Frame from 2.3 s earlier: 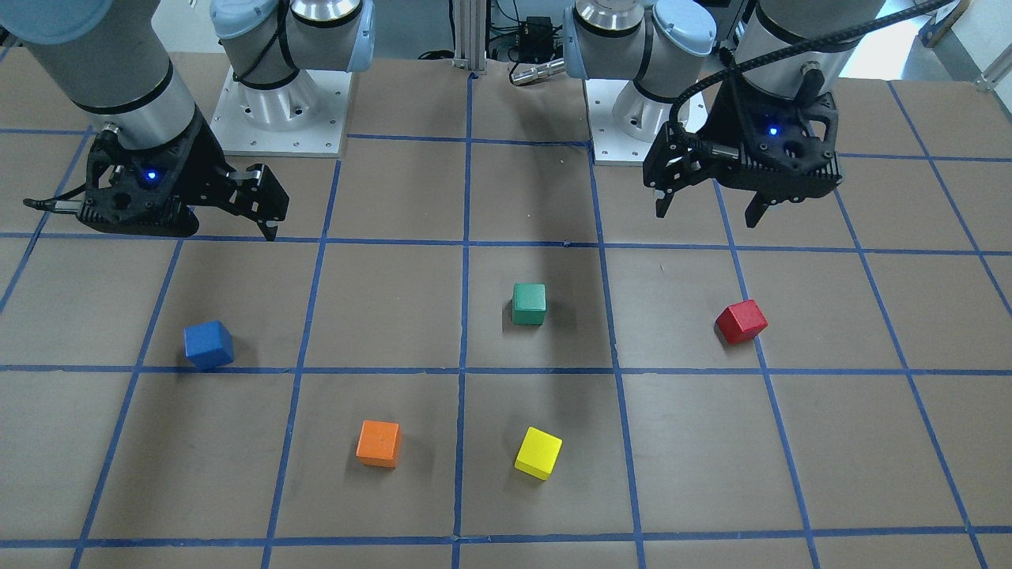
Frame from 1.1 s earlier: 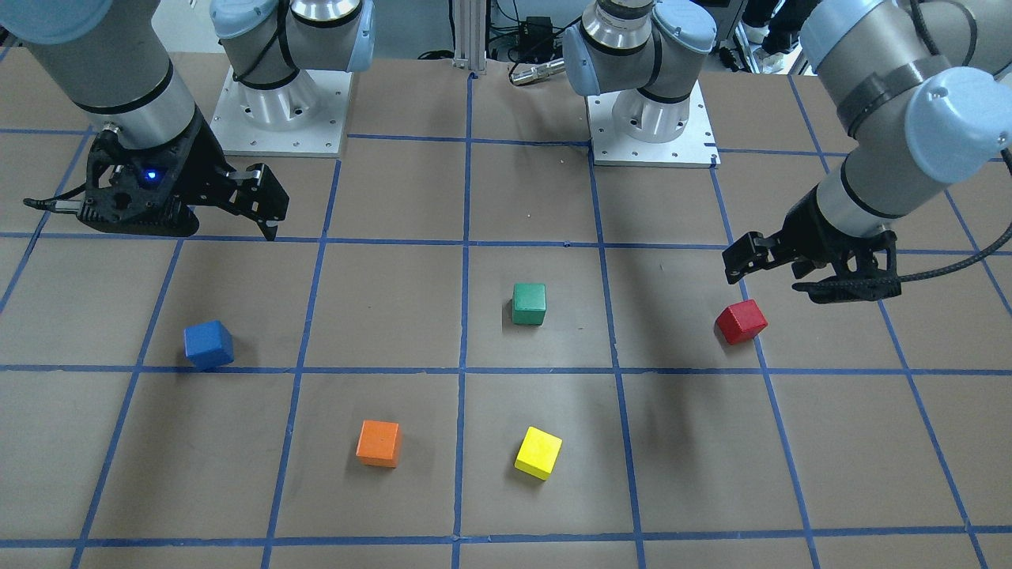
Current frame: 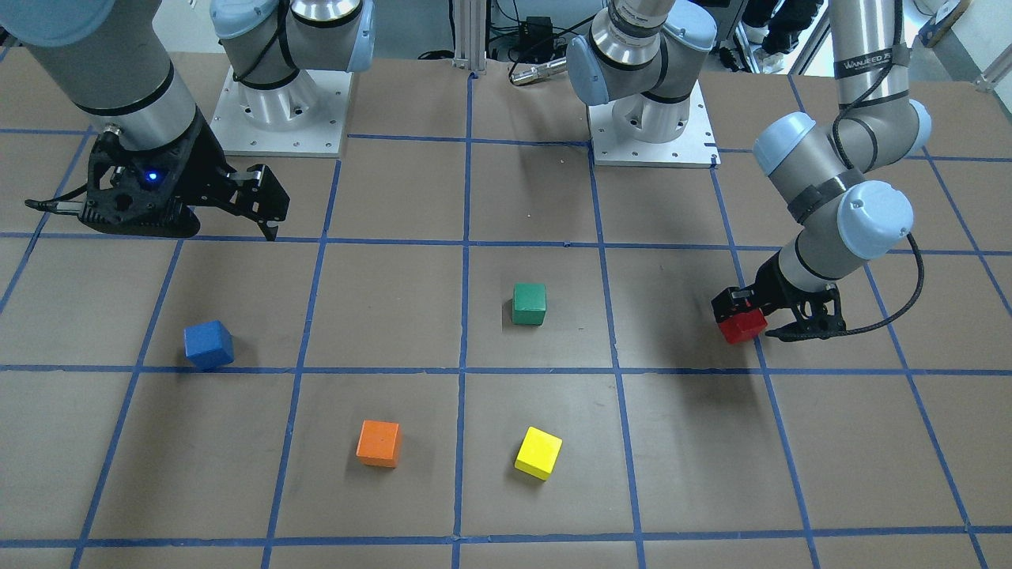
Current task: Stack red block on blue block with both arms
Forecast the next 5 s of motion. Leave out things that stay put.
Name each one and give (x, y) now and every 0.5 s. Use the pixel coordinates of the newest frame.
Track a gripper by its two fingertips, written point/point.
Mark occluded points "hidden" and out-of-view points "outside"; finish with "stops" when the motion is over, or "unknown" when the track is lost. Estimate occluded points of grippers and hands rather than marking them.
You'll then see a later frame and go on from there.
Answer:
red block: (742, 324) (716, 336) (685, 348) (585, 352) (496, 358) (473, 374) (455, 387) stops
robot's left gripper: (763, 311)/(718, 318) (757, 323)/(728, 325) (701, 344)/(666, 338) (580, 341)/(545, 335) (511, 353)/(476, 351) (486, 373)/(451, 369) (509, 367)/(448, 359) (636, 329)/(568, 313) (725, 230)/(650, 218) (732, 211)/(657, 206) (735, 209)/(659, 204)
robot's right gripper: (272, 236)/(195, 232) (272, 236)/(196, 232) (272, 236)/(196, 232) (272, 236)/(196, 232) (272, 236)/(195, 232) (272, 236)/(195, 232) (272, 236)/(195, 232) (270, 236)/(192, 231) (257, 238)/(178, 231) (271, 260)/(195, 250) (350, 308)/(283, 291)

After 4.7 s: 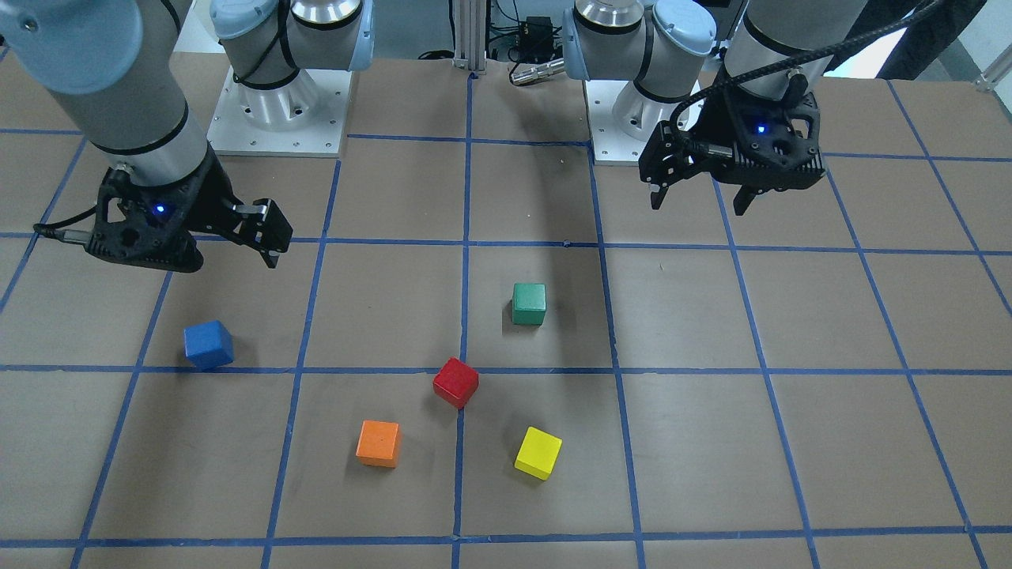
red block: (455, 382) (455, 384) (455, 385) (455, 386) (455, 386) (455, 386) (455, 386) (455, 386) (445, 377) (425, 362) (338, 335)
robot's right gripper: (295, 276)/(222, 265) (378, 325)/(314, 306) (424, 357)/(369, 330) (455, 372)/(404, 343) (469, 386)/(419, 358) (470, 391)/(421, 363) (475, 390)/(427, 363) (478, 388)/(435, 364) (477, 380)/(449, 365) (451, 359)/(420, 345) (373, 321)/(337, 311)

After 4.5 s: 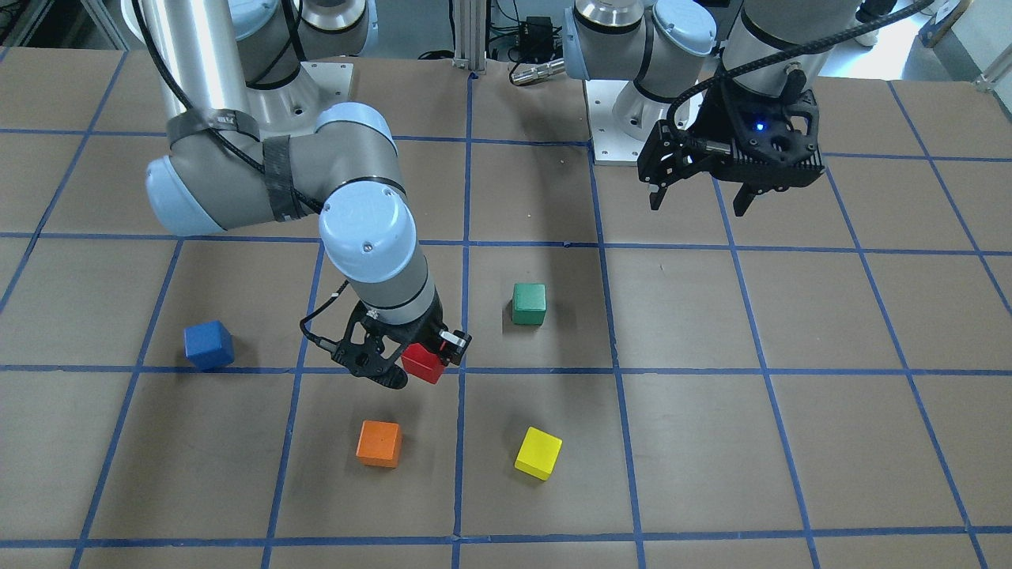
red block: (424, 360) (329, 332) (241, 307) (221, 319) (201, 330) (188, 339) stops
robot's right gripper: (445, 357)/(414, 342) (364, 317)/(327, 308) (264, 298)/(223, 299) (217, 298)/(177, 306) (218, 321)/(179, 330) (210, 326)/(173, 335) stops

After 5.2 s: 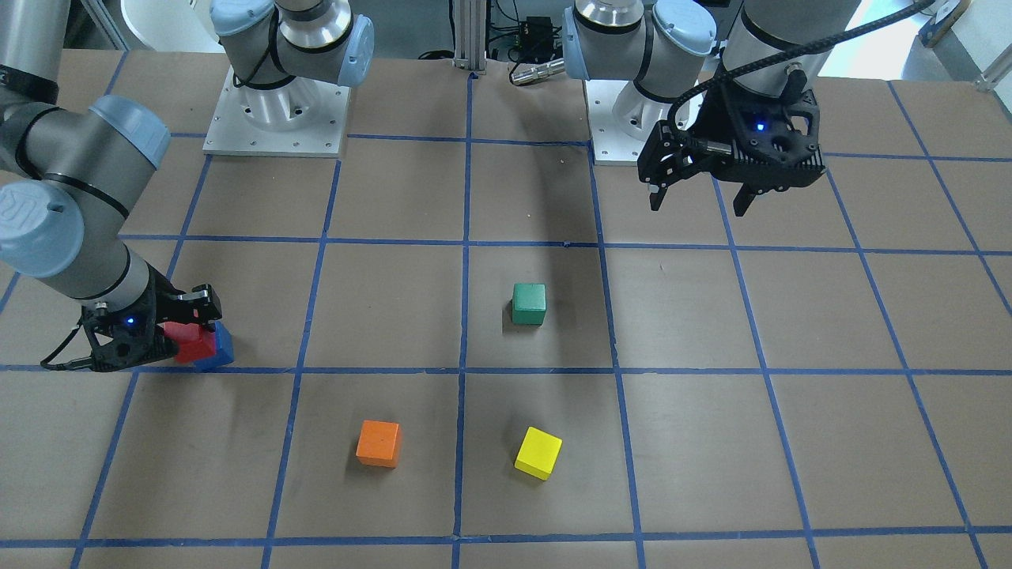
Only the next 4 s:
robot's right gripper: (212, 327)/(170, 337) (210, 316)/(145, 330) (195, 267)/(121, 278) (232, 228)/(155, 230) (290, 218)/(217, 214) (310, 211)/(236, 207) (302, 211)/(227, 207) (284, 208)/(209, 205) (282, 196)/(207, 193)

